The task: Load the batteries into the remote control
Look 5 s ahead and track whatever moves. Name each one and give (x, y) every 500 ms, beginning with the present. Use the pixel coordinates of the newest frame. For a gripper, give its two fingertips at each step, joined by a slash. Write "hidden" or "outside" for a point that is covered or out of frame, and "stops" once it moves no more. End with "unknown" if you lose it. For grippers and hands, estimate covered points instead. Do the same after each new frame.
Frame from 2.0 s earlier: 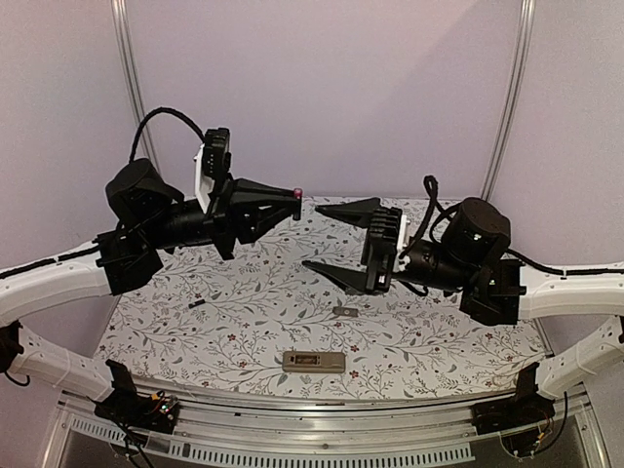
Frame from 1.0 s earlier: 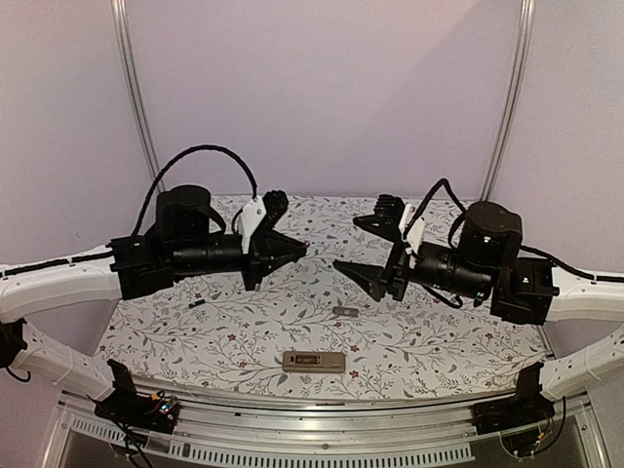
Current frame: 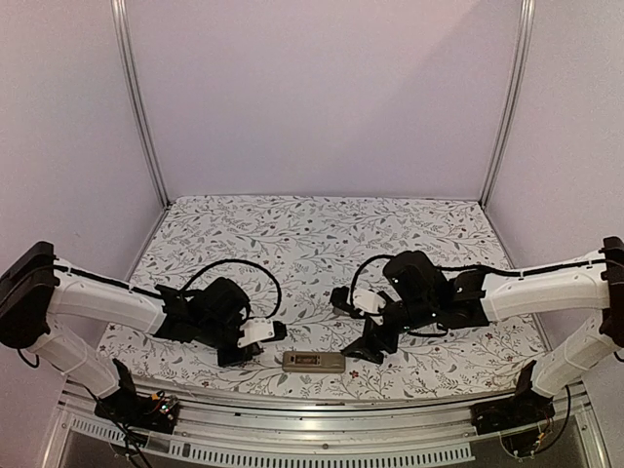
dark battery with pink end: (255, 352) (254, 349) (255, 349) (255, 349) (283, 338) (292, 350) (298, 357) (297, 358) (295, 359) (300, 360) (304, 360)
robot's left gripper: (256, 350)/(257, 352) (255, 343)/(256, 366) (247, 343)/(247, 358) (250, 348)/(250, 350) (278, 336)/(278, 337) (291, 352)/(291, 354) (299, 355)/(299, 356) (295, 357)/(295, 359) (291, 355)/(291, 357) (295, 359)/(295, 361) (298, 356)/(298, 358)
robot's right gripper: (343, 353)/(352, 318) (343, 354)/(351, 320) (339, 351)/(348, 316) (339, 354)/(348, 319) (343, 371)/(348, 334) (346, 383)/(350, 346) (348, 382)/(353, 346) (353, 383)/(359, 345) (353, 377)/(360, 339) (353, 374)/(360, 335) (354, 371)/(362, 333)

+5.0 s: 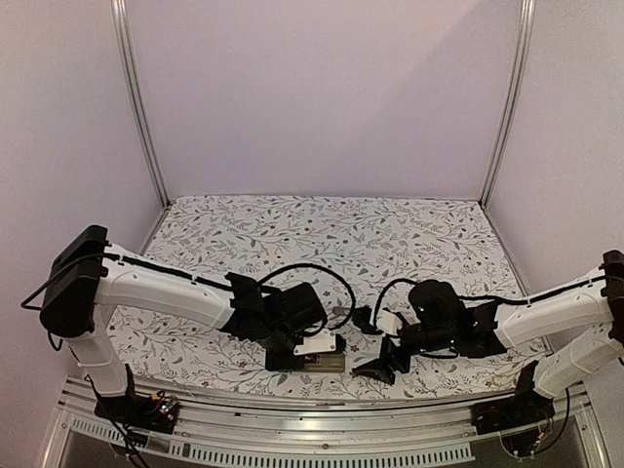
robot's left gripper: (298, 356)/(298, 358) (302, 354)/(302, 362) (303, 350)/(304, 367) (303, 338)/(305, 357) (279, 350)/(278, 385) (287, 350)/(285, 386) (294, 353)/(295, 370) (297, 358)/(297, 372) (313, 357)/(310, 370) (314, 357)/(310, 378) (314, 355)/(311, 370)
robot's right gripper: (354, 371)/(362, 333) (354, 371)/(362, 332) (353, 371)/(362, 333) (348, 367)/(356, 328) (313, 341)/(316, 309) (329, 373)/(327, 338) (335, 378)/(328, 343) (337, 378)/(334, 357) (339, 380)/(337, 361) stops

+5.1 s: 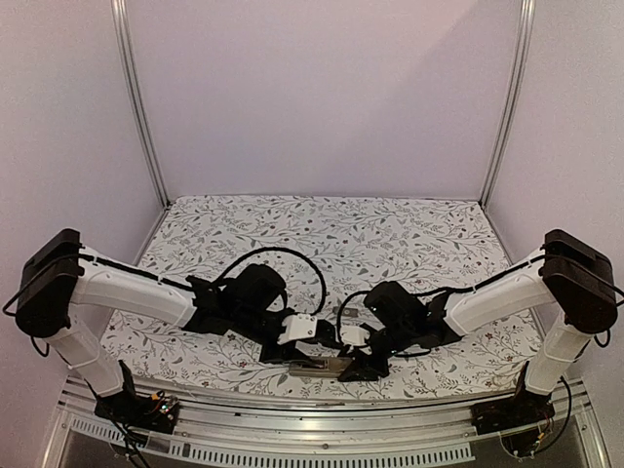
grey remote control: (321, 367) (321, 365) (322, 363) (321, 362) (320, 362) (322, 360) (324, 359) (326, 357) (327, 356) (328, 353) (327, 349)
dark battery with pink end: (313, 365) (313, 362) (314, 360) (313, 359) (312, 359) (314, 357) (316, 356) (318, 354) (321, 353) (322, 349) (319, 345)
robot's left gripper: (314, 343)/(312, 361) (308, 331)/(306, 352) (313, 351)/(310, 371) (315, 347)/(312, 367) (315, 345)/(313, 362) (318, 342)/(315, 358) (319, 343)/(315, 359) (305, 329)/(302, 351) (304, 324)/(300, 350) (304, 333)/(298, 363) (294, 344)/(290, 375)
robot's right gripper: (340, 377)/(340, 358) (344, 378)/(346, 365) (339, 377)/(343, 360) (337, 377)/(340, 358) (337, 377)/(339, 358) (337, 376)/(340, 357) (341, 371)/(345, 353) (342, 380)/(342, 361) (346, 371)/(347, 357) (347, 366)/(352, 349) (337, 371)/(347, 340)

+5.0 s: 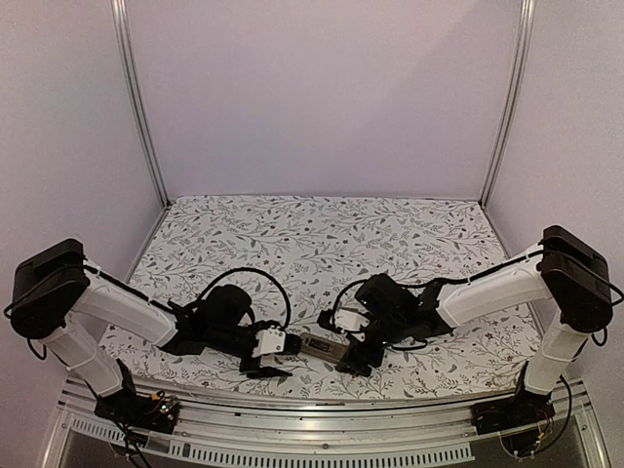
grey remote control: (327, 349) (327, 349) (327, 349) (327, 350) (318, 347) stops
robot's right gripper: (337, 370)/(347, 340) (306, 322)/(316, 304) (318, 347)/(327, 331) (317, 351)/(325, 336) (314, 337)/(314, 337) (314, 341)/(316, 337) (305, 341)/(315, 328) (303, 340)/(312, 332) (307, 339)/(316, 330) stops

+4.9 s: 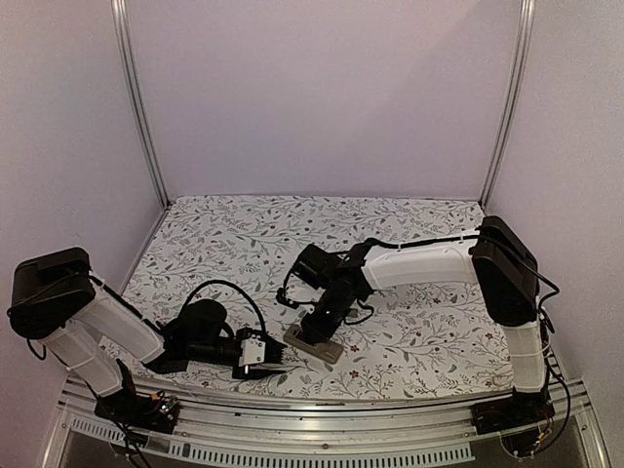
grey remote control: (314, 344) (314, 344) (325, 345) (326, 345) (326, 345) (326, 345) (326, 345) (326, 347) (327, 349) (329, 357) (333, 367)
dark battery with pink end: hidden hidden hidden hidden hidden hidden hidden hidden (320, 347) (323, 356) (326, 366)
dark battery with pink end: hidden hidden (197, 303) (197, 303) (203, 303) (236, 300) (267, 299) (268, 312) (267, 325) (266, 332) (264, 337)
robot's left gripper: (285, 346)/(284, 370) (280, 308)/(282, 331) (215, 251)/(225, 273) (191, 293)/(194, 312) (200, 300)/(200, 301) (223, 290)/(223, 292) (265, 297)/(265, 299) (270, 304)/(270, 306) (265, 328)/(265, 329) (264, 332)/(263, 334) (265, 340)/(265, 341)
robot's right gripper: (310, 340)/(315, 334) (313, 341)/(317, 335) (324, 342)/(328, 335) (324, 342)/(328, 335) (324, 342)/(328, 335) (324, 342)/(327, 335) (323, 341)/(326, 334) (323, 341)/(327, 334) (323, 349)/(325, 342) (327, 361)/(326, 353) (328, 369)/(327, 362)

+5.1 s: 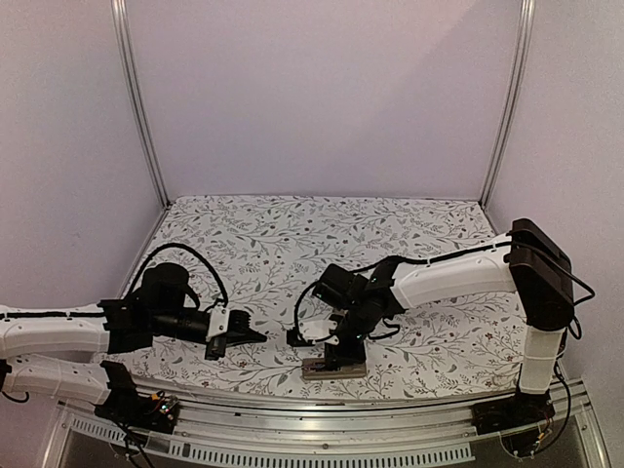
dark battery with pink end: (263, 338) (270, 342) (287, 357) (302, 360) (312, 362) (314, 360) (315, 353) (320, 349) (326, 354) (334, 362) (333, 364)
robot's left gripper: (266, 340)/(266, 340) (271, 344)/(270, 352) (292, 356)/(288, 376) (304, 360)/(300, 379) (308, 359)/(306, 369) (307, 362)/(307, 364) (308, 352)/(307, 354) (315, 349)/(315, 351) (317, 350)/(317, 352) (311, 340)/(311, 375) (302, 348)/(301, 381)
robot's right gripper: (328, 369)/(327, 361) (328, 369)/(327, 361) (326, 371)/(326, 359) (324, 368)/(324, 356) (323, 370)/(323, 358) (325, 369)/(325, 358) (328, 359)/(328, 346) (331, 358)/(331, 340) (328, 354)/(328, 351) (341, 364)/(341, 362) (344, 365)/(345, 363)

